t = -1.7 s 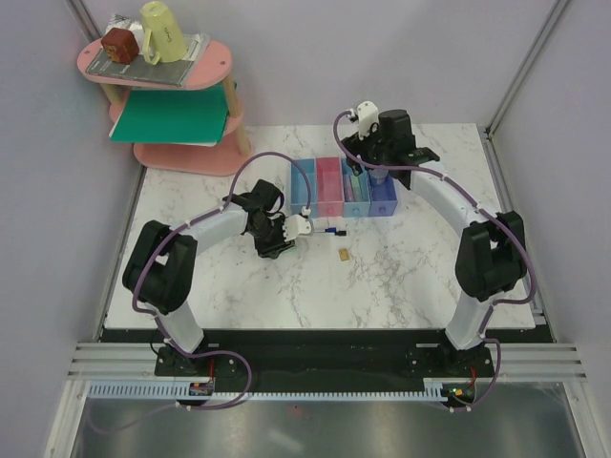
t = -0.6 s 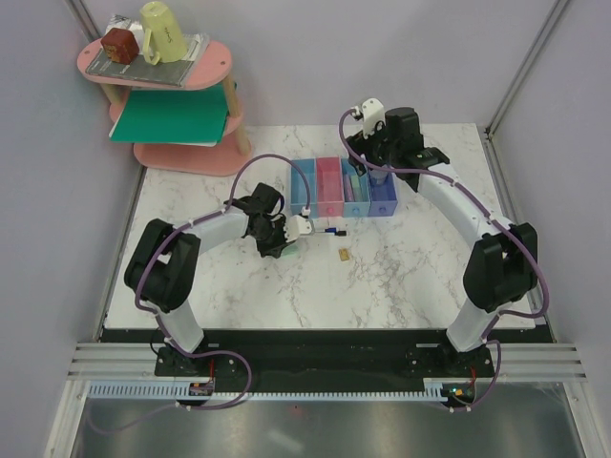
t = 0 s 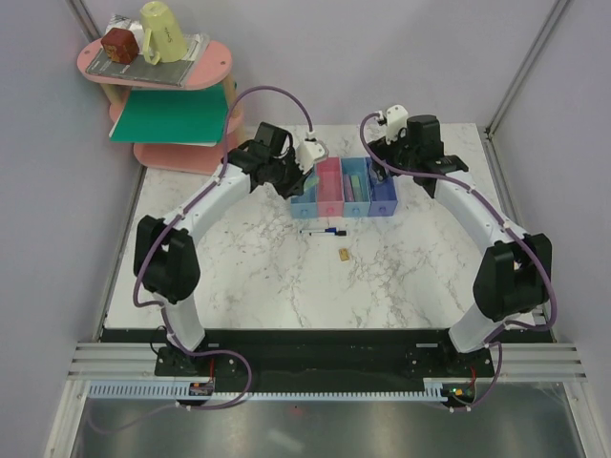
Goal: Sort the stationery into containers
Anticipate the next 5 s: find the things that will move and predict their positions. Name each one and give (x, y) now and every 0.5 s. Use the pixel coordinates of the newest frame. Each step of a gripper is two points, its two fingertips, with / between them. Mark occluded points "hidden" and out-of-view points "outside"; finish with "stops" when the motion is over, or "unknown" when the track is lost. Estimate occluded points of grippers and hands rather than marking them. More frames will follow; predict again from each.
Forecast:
small tan eraser: (344, 254) (344, 254) (344, 254) hidden hidden hidden hidden hidden hidden hidden (306, 175)
robot's left gripper: (301, 190)/(301, 191) (301, 181)/(303, 183) (297, 180)/(302, 184) (301, 177)/(311, 184) (291, 163)/(301, 172) (268, 164)/(281, 176) (244, 203)/(256, 213) (249, 216)/(259, 227) (251, 235)/(260, 246) stops
robot's right gripper: (373, 167)/(397, 154) (370, 200)/(388, 185) (348, 239)/(361, 221) (339, 263)/(350, 246) (337, 265)/(347, 251) (339, 254)/(339, 253) (331, 221)/(331, 221) (305, 182)/(306, 182) (297, 185)/(308, 168) (317, 192)/(328, 172) (343, 228)/(347, 210)

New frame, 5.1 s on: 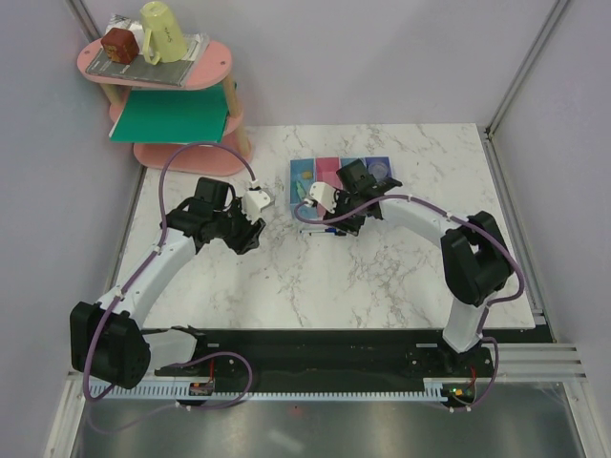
black-capped marker: (327, 234) (327, 234) (327, 232) (344, 217) (368, 201) (369, 200) (370, 199) (370, 196) (370, 189) (370, 188) (359, 173)
blue-capped marker: (318, 230) (318, 230) (318, 226) (321, 222) hidden hidden hidden hidden hidden (307, 240) hidden
robot's left gripper: (249, 232)/(258, 244) (250, 233)/(258, 245) (252, 224)/(261, 236) (280, 222)/(287, 235) (308, 220)/(313, 233) (313, 212)/(317, 225) (319, 214)/(322, 226) (329, 216)/(328, 227) (329, 228)/(329, 228) (317, 242)/(317, 242) (306, 230)/(306, 230)
robot's right gripper: (343, 231)/(347, 214) (342, 238)/(346, 222) (344, 234)/(344, 233) (360, 225)/(360, 225) (385, 209)/(385, 209) (386, 209)/(386, 209) (388, 208)/(388, 208) (388, 204)/(388, 204) (388, 198)/(388, 198) (386, 198)/(386, 198) (372, 184)/(372, 184)

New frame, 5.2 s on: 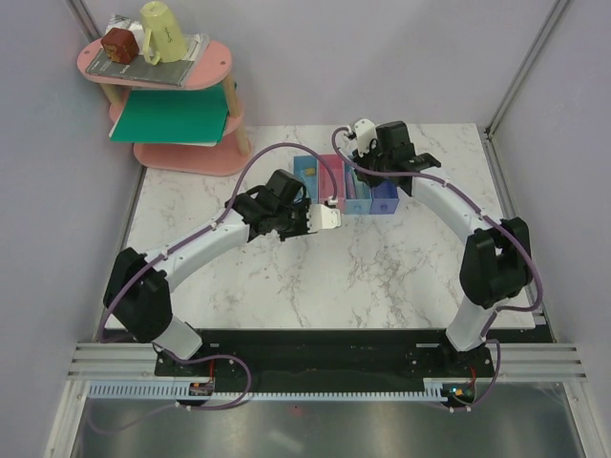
black-capped marker: (354, 167) (337, 165) (329, 172) (325, 182) stops
blue-capped marker: hidden hidden hidden (308, 212) (311, 207) (316, 197) (319, 194) (320, 195) (319, 194) (324, 179) (335, 168)
robot's left gripper: (303, 227)/(303, 227) (305, 213)/(305, 213) (318, 206)/(318, 206) (315, 207)/(315, 207) (316, 211)/(316, 211) (324, 195)/(324, 195) (325, 196)/(325, 196) (328, 199)/(328, 199) (332, 186)/(326, 209) (307, 177)/(307, 208) (280, 200)/(290, 234)
robot's right gripper: (362, 176)/(362, 176) (343, 174)/(343, 174) (333, 181)/(343, 177) (336, 188)/(347, 180) (342, 210)/(347, 202) (339, 217)/(342, 212) (337, 213)/(339, 207) (333, 207)/(334, 203) (333, 206)/(333, 205) (335, 190)/(336, 190) (342, 172)/(343, 171)

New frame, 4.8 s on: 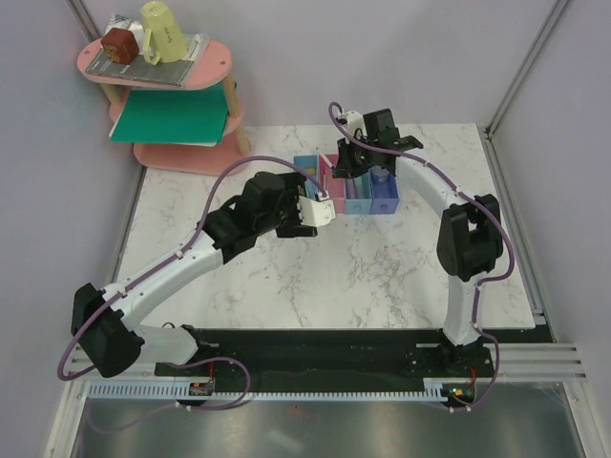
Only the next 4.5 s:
blue-capped marker: (330, 165) (341, 172) (339, 175) (333, 179) hidden (329, 185) stops
robot's left gripper: (293, 180)/(301, 215) (273, 200)/(286, 233) (275, 203)/(288, 235) (276, 204)/(288, 235) (275, 205)/(288, 236) (269, 202)/(284, 234) (215, 198)/(242, 219) (214, 216)/(241, 237) stops
robot's right gripper: (336, 174)/(337, 174) (344, 184)/(346, 183) (341, 183)/(342, 182) (336, 180)/(338, 180) (327, 186)/(340, 183) (321, 182)/(346, 168) (405, 186)/(440, 165) (416, 211)/(451, 188) stops

